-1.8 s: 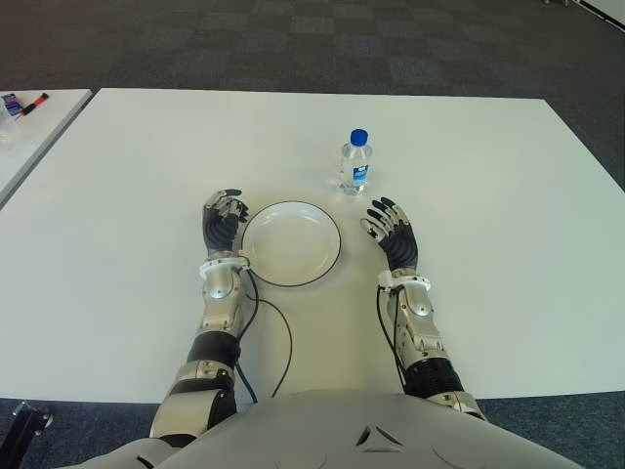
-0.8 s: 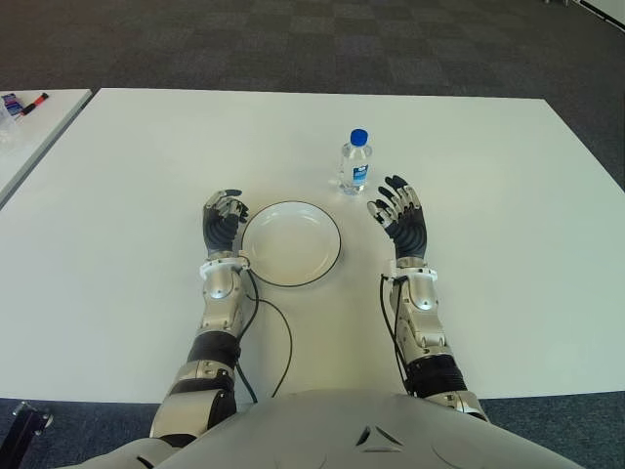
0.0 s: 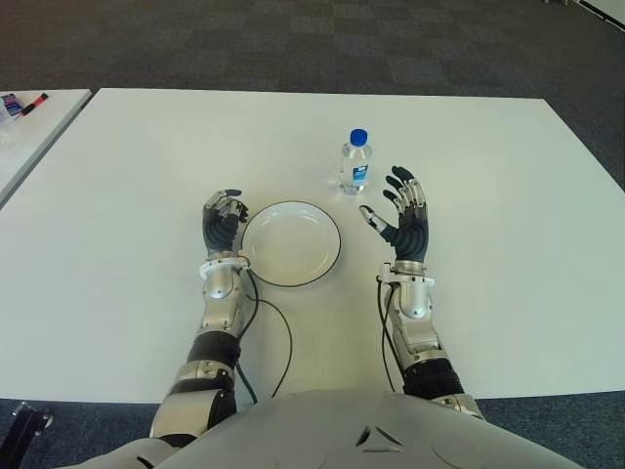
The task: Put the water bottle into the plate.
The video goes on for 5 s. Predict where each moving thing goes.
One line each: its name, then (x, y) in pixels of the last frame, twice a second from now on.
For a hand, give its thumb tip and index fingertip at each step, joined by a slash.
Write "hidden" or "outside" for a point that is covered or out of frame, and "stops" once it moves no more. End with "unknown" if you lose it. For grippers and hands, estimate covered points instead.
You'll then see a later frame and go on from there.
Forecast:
right robot hand: (360, 206)/(398, 167) (354, 211)/(395, 167) (339, 225)/(385, 176) (335, 229)/(383, 178) (334, 230)/(384, 177) (333, 229)/(384, 176) (332, 224)/(384, 170) (330, 218)/(380, 165) (331, 207)/(380, 155) (329, 200)/(378, 150) (329, 196)/(376, 146)

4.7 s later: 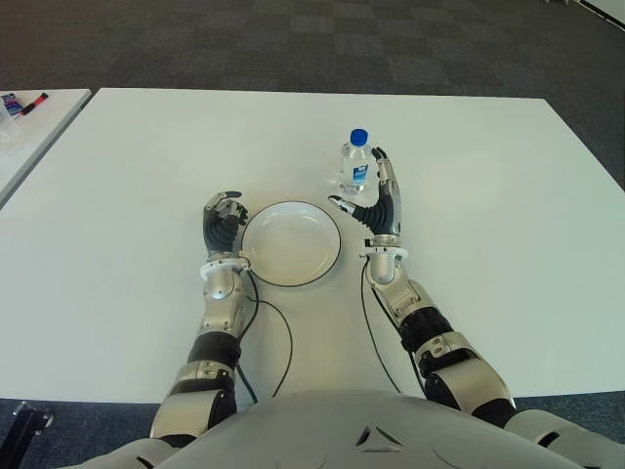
left robot hand: (240, 194)/(246, 210) (238, 195)/(244, 211) (238, 195)/(244, 212) (237, 197)/(243, 213) (236, 199)/(241, 215) (234, 202)/(240, 218) stops
right robot hand: (329, 197)/(378, 148) (328, 194)/(375, 146) (327, 191)/(376, 143) (326, 187)/(376, 138) (325, 182)/(375, 132) (323, 177)/(374, 126) (320, 169)/(371, 119) (317, 162)/(369, 111) (318, 150)/(367, 104) (324, 133)/(368, 98) (327, 122)/(367, 96)

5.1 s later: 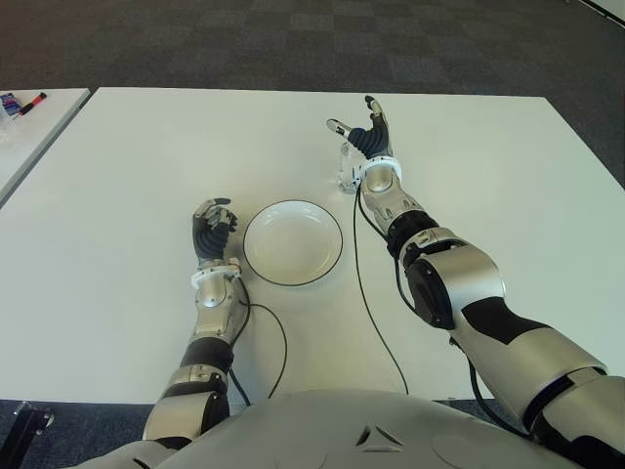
clear water bottle with blue cap: (355, 164) (355, 164) (355, 164) (355, 164) (353, 164) (344, 164) (342, 165) (339, 166) (337, 167) stops
left robot hand: (229, 201)/(235, 218) (227, 203)/(232, 220) (226, 205)/(231, 222) (226, 206)/(231, 222) (227, 208)/(233, 225) (228, 212)/(233, 230) (227, 215)/(232, 232) stops
right robot hand: (327, 121)/(367, 97) (324, 123)/(364, 97) (322, 125)/(361, 99) (322, 131)/(360, 104) (321, 143)/(357, 118) (318, 157)/(353, 135) (315, 161)/(351, 137) (313, 163)/(348, 138) (311, 166)/(346, 140) stops

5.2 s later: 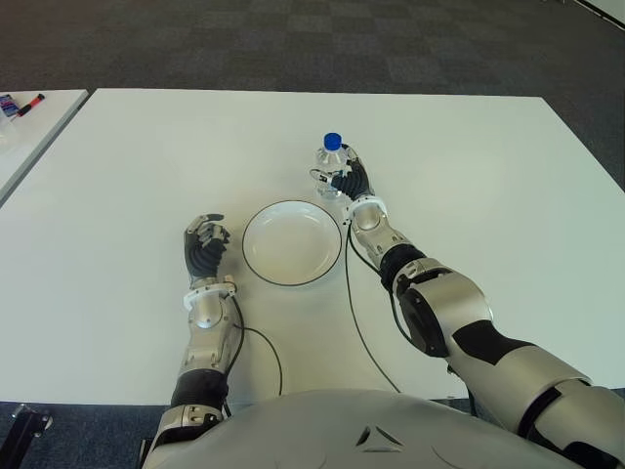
clear water bottle with blue cap: (331, 169) (331, 170) (329, 172) (324, 176) (322, 177) stops
right robot hand: (310, 172)/(343, 145) (311, 181)/(343, 153) (310, 189)/(343, 161) (308, 199)/(339, 168) (307, 203)/(337, 171) (307, 205)/(337, 172) (308, 207)/(337, 173) (308, 210)/(337, 175) stops

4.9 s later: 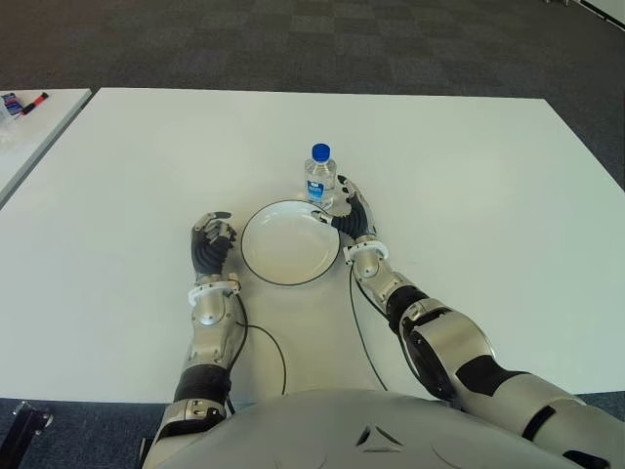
right robot hand: (311, 213)/(339, 176) (313, 216)/(340, 180) (314, 214)/(341, 178) (315, 213)/(341, 177) (314, 208)/(340, 173) (309, 199)/(335, 165) (304, 189)/(331, 157) (301, 184)/(327, 154) (300, 187)/(325, 157) (299, 191)/(323, 160) (299, 193)/(322, 163)

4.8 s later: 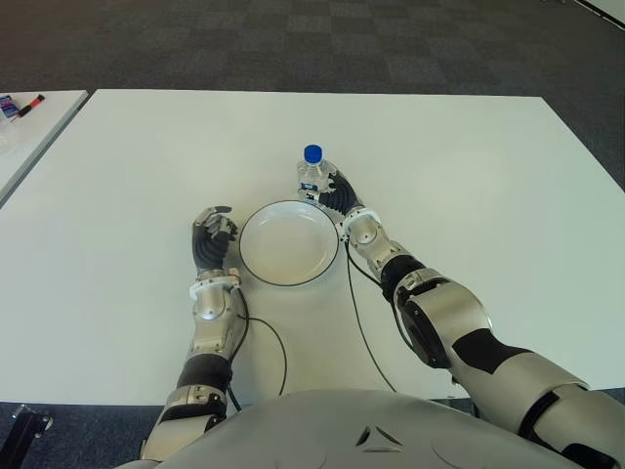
right robot hand: (299, 192)/(322, 162) (300, 193)/(322, 164) (300, 195)/(324, 165) (303, 195)/(327, 167) (304, 195)/(330, 174) (304, 195)/(328, 177) (304, 197)/(327, 178) (304, 198)/(326, 180) (304, 200)/(325, 182) (303, 203)/(324, 183) (303, 198)/(325, 172)

